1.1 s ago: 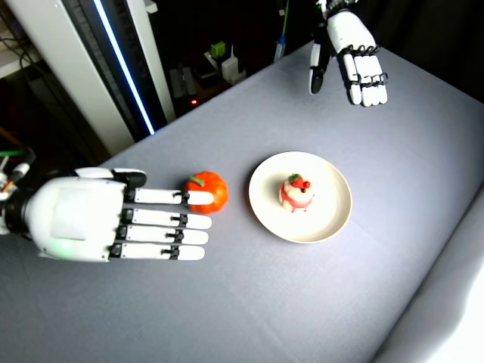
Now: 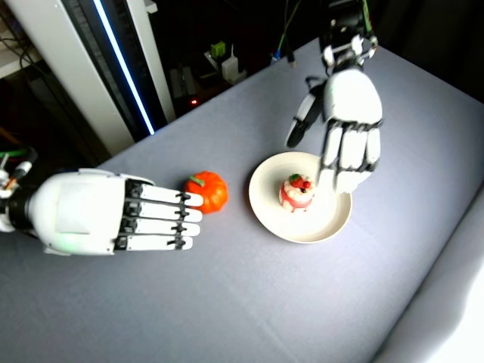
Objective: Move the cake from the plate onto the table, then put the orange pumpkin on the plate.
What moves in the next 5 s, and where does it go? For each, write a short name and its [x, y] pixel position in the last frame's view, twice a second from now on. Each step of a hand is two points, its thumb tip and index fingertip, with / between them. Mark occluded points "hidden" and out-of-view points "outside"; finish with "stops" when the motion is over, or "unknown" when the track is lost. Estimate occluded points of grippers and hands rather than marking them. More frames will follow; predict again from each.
small strawberry cake: [296, 194] [296, 194] [306, 170] [322, 132] [312, 117] [307, 127] stops
orange pumpkin: [206, 192] [206, 192] [206, 192] [206, 192] [206, 192] [206, 192] [206, 192] [206, 192] hidden hidden [287, 192]
left robot hand: [151, 187]/[201, 200] [164, 178]/[207, 190] [166, 178]/[208, 188] [165, 177]/[207, 186] [162, 179]/[206, 187] [162, 180]/[205, 187] [172, 180]/[216, 181] [190, 179]/[231, 176] [217, 174]/[246, 174] [263, 165]/[291, 162] [283, 159]/[313, 149]
right robot hand: [290, 144]/[324, 192] [273, 167]/[294, 216] [299, 157]/[306, 190] [314, 121]/[325, 153] [303, 107]/[317, 137] [291, 113]/[325, 140] [285, 93]/[332, 112] [287, 81]/[340, 83] [287, 80]/[340, 81] [285, 78]/[340, 75] [286, 77]/[343, 71]

